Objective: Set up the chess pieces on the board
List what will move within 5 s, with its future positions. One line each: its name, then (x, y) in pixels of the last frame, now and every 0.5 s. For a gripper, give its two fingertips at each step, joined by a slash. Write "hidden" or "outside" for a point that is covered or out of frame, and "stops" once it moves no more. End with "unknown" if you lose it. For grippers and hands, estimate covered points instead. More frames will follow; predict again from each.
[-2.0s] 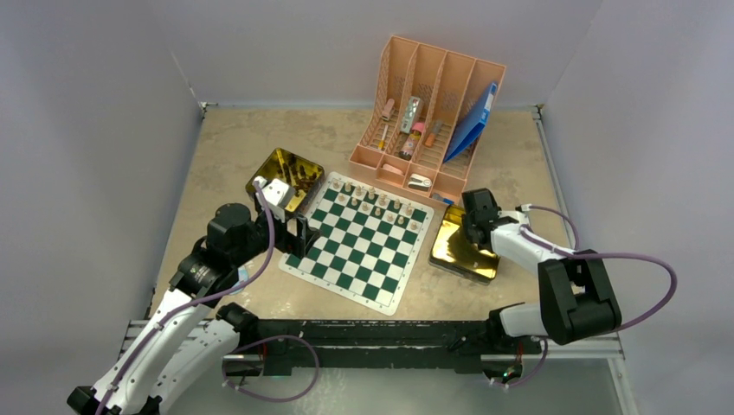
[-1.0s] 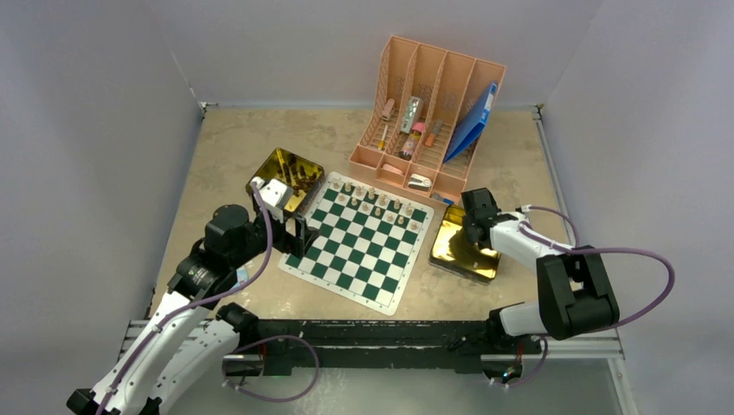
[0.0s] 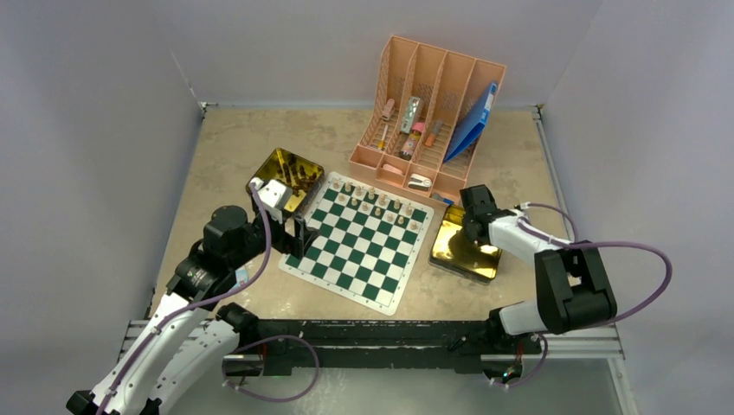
light wooden chess piece: hidden hidden (486, 170) (428, 181) (392, 200) (383, 209) (375, 219) (375, 219) (375, 219) hidden hidden
robot's left gripper: (292, 213)/(319, 230) (292, 213)/(319, 230) (297, 218)/(321, 231) (322, 213)/(340, 222) (349, 198)/(361, 204) (367, 195)/(374, 198) (370, 201)/(375, 205) (373, 208)/(377, 211) (376, 212)/(377, 213) (355, 190)/(358, 192) (335, 185)/(338, 185)
robot's right gripper: (471, 225)/(471, 227) (476, 212)/(477, 214) (477, 176)/(478, 178) (424, 189)/(425, 189) (386, 218)/(387, 216) (378, 233)/(379, 230) (375, 233)/(376, 231) (375, 232)/(375, 230) (374, 232)/(375, 230) (380, 237)/(381, 235) (391, 235)/(392, 233)

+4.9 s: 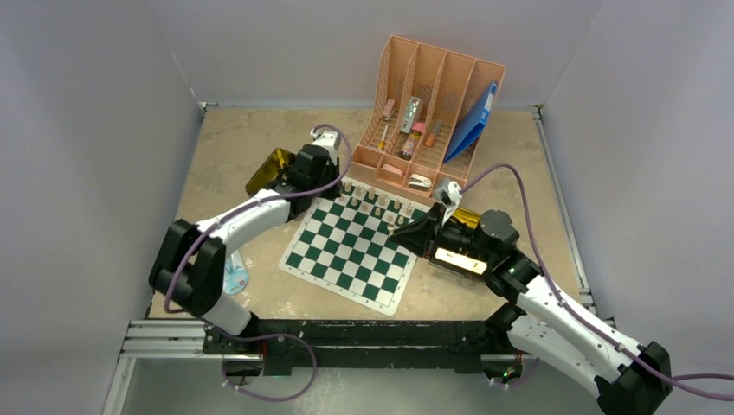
light wooden chess piece: (391, 229) (392, 231) (393, 230) (393, 229) (393, 229) (394, 228) (395, 227) (393, 230) (385, 242) (376, 257) hidden
robot's left gripper: (337, 184)/(340, 184) (326, 185)/(329, 185) (328, 188)/(331, 188) (328, 191)/(332, 192) (329, 188)/(332, 189) (330, 189)/(333, 190) (326, 192)/(336, 194) (324, 182)/(335, 184) (349, 195)/(352, 202) (358, 241)/(353, 258) (365, 247)/(359, 264)
robot's right gripper: (390, 235)/(391, 233) (391, 239)/(392, 237) (392, 235)/(393, 233) (392, 234)/(393, 233) (392, 234)/(393, 233) (391, 233)/(393, 231) (392, 232)/(393, 231) (391, 233)/(393, 231) (383, 250)/(384, 248) (377, 264)/(377, 262) (366, 256)/(366, 255)

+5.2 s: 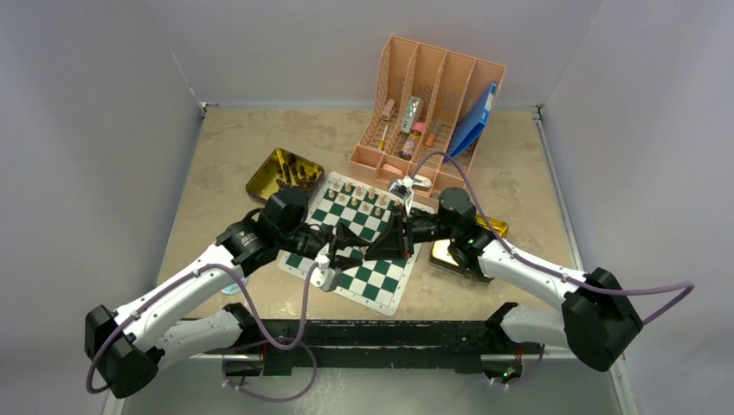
robot's left gripper: (370, 247)/(363, 262) (366, 248)/(364, 253) (366, 224)/(366, 230) (373, 228)/(374, 232) (376, 229)/(378, 233) (377, 229)/(379, 233) (371, 214)/(381, 240) (347, 220)/(362, 256) (330, 225)/(349, 259) (322, 229)/(341, 263) (323, 231)/(342, 264)
robot's right gripper: (365, 255)/(365, 254) (365, 254)/(365, 252) (376, 242)/(377, 238) (388, 228)/(392, 219) (379, 227)/(381, 223) (378, 229)/(379, 228) (392, 218)/(394, 218) (409, 204)/(412, 204) (415, 205)/(418, 205) (421, 208)/(424, 207) (422, 208)/(425, 208)

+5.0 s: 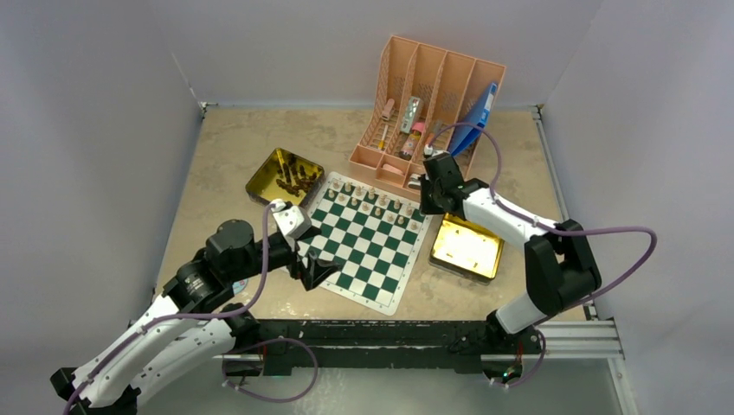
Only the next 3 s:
robot's left gripper: (323, 231)/(342, 264) (324, 233)/(342, 266) (324, 233)/(342, 266) (324, 233)/(342, 266) (322, 231)/(342, 262) (314, 224)/(341, 244) (319, 218)/(346, 234)
robot's right gripper: (422, 208)/(425, 208) (419, 210)/(422, 210) (420, 212)/(422, 211) (418, 211)/(422, 211) (415, 211)/(428, 210) (414, 190)/(439, 188) (429, 195)/(459, 190)

